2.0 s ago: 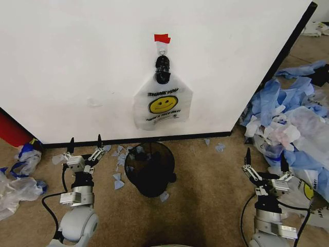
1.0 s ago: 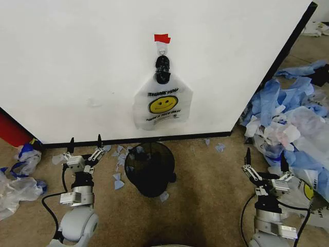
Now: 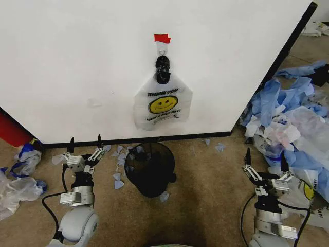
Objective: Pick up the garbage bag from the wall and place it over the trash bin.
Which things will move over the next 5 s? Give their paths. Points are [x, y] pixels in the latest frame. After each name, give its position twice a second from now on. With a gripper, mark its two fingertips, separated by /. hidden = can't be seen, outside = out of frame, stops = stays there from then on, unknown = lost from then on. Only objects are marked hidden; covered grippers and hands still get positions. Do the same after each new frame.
robot's left gripper: [73, 138]/[98, 135] [73, 138]/[98, 135] [73, 138]/[98, 135] [69, 153]/[96, 147] [55, 155]/[83, 148] [61, 153]/[89, 148] [65, 157]/[92, 152] [64, 156]/[90, 151] [61, 159]/[87, 153] [57, 160]/[84, 153] [59, 162]/[86, 155]
robot's right gripper: [280, 154]/[251, 150] [280, 154]/[251, 150] [280, 154]/[251, 150] [280, 154]/[251, 150] [235, 146]/[210, 147] [232, 137]/[209, 139] [219, 133]/[199, 132] [194, 121]/[177, 119] [182, 113]/[167, 110] [168, 93]/[154, 87] [163, 78]/[148, 72]

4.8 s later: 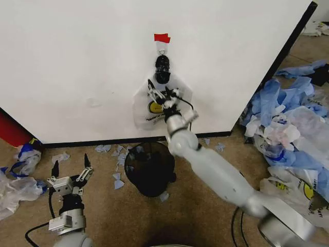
robot's left gripper: [58, 161]/[85, 154] [60, 162]/[86, 155] [63, 163]/[89, 156] [65, 165]/[90, 158] [68, 166]/[93, 159] [69, 168]/[94, 161] [73, 169]/[97, 162] [72, 171]/[97, 164] [70, 174]/[94, 167] [72, 175]/[96, 167] [73, 176]/[97, 168]
robot's right gripper: [164, 84]/[150, 78] [163, 79]/[148, 72] [166, 87]/[151, 81] [164, 82]/[150, 75] [163, 85]/[148, 78] [164, 84]/[150, 76] [163, 80]/[149, 72] [159, 78]/[148, 72] [160, 76]/[157, 74] [167, 82]/[165, 81] [165, 83]/[163, 81]

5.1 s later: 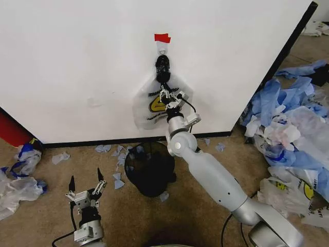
robot's left gripper: [73, 176]/[97, 169] [75, 178]/[98, 170] [75, 178]/[99, 171] [77, 179]/[100, 171] [77, 180]/[101, 172] [78, 181]/[101, 173] [78, 183]/[101, 175] [77, 185]/[100, 177] [78, 186]/[101, 178] [80, 185]/[103, 177] [79, 183]/[102, 176]
robot's right gripper: [166, 83]/[163, 81] [168, 82]/[158, 75] [166, 83]/[154, 74] [166, 81]/[154, 72] [166, 80]/[154, 71] [164, 79]/[155, 72] [163, 78]/[158, 74] [162, 78]/[159, 76] [161, 78]/[161, 78] [162, 81]/[162, 81] [164, 91]/[164, 91]

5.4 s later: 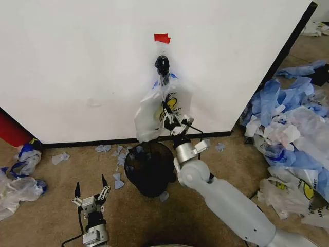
translucent smiley plastic bag with blue handles: [162, 108] [163, 106] [165, 106] [167, 108] [170, 111] [173, 115] [176, 119] [177, 122] [173, 119] [169, 114] [166, 112]
robot's left gripper: [79, 183]/[101, 175] [77, 182]/[100, 174] [76, 181]/[99, 174] [73, 180]/[97, 173] [70, 178]/[94, 171] [69, 178]/[93, 170] [68, 178]/[92, 170] [68, 178]/[92, 171] [67, 178]/[92, 171] [63, 172]/[89, 164] [71, 144]/[97, 137]
robot's right gripper: [164, 104]/[164, 104] [167, 116]/[167, 116] [175, 130]/[175, 130] [180, 142]/[180, 142] [183, 155]/[183, 155] [188, 162]/[188, 162] [193, 172]/[193, 172] [197, 184]/[197, 184] [196, 169]/[196, 169] [190, 149]/[190, 149] [185, 149]/[185, 149]

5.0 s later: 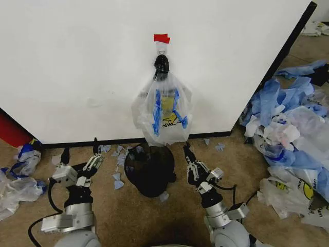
robot's left gripper: [71, 144]/[97, 137] [92, 132]/[116, 132] [112, 123]/[134, 130] [112, 119]/[131, 130] [70, 110]/[91, 115] [12, 144]/[39, 142] [96, 106]/[116, 115] [125, 107]/[143, 117] [142, 109]/[158, 114] [154, 109]/[170, 114] [154, 114]/[169, 119]
robot's right gripper: [185, 149]/[185, 149] [174, 149]/[174, 149] [163, 150]/[163, 150] [152, 153]/[152, 153] [152, 154]/[152, 154] [161, 150]/[160, 150] [163, 148]/[163, 148] [156, 149]/[156, 149] [159, 148]/[159, 148] [161, 146]/[161, 147] [163, 145]/[163, 145]

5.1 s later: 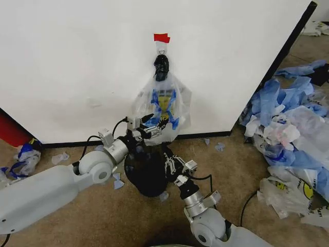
translucent smiley plastic bag with blue handles: [162, 112] [162, 111] [162, 111] [162, 111] [160, 111] [157, 109] [153, 108] [150, 107] [149, 107] [151, 108] [153, 108]
robot's left gripper: [153, 114]/[167, 119] [149, 113]/[163, 118] [156, 115]/[170, 120] [156, 116]/[166, 119] [153, 118]/[154, 118] [145, 112]/[145, 112] [116, 103]/[116, 103] [110, 99]/[110, 99] [114, 104]/[114, 104] [118, 106]/[118, 106] [119, 106]/[119, 106]
robot's right gripper: [163, 145]/[163, 145] [163, 144]/[163, 144] [164, 143]/[164, 143] [164, 143]/[164, 143] [164, 142]/[164, 142] [164, 142]/[164, 142] [162, 140]/[162, 140] [169, 139]/[169, 140] [171, 137]/[171, 137] [178, 134]/[169, 137] [174, 120]/[155, 130]

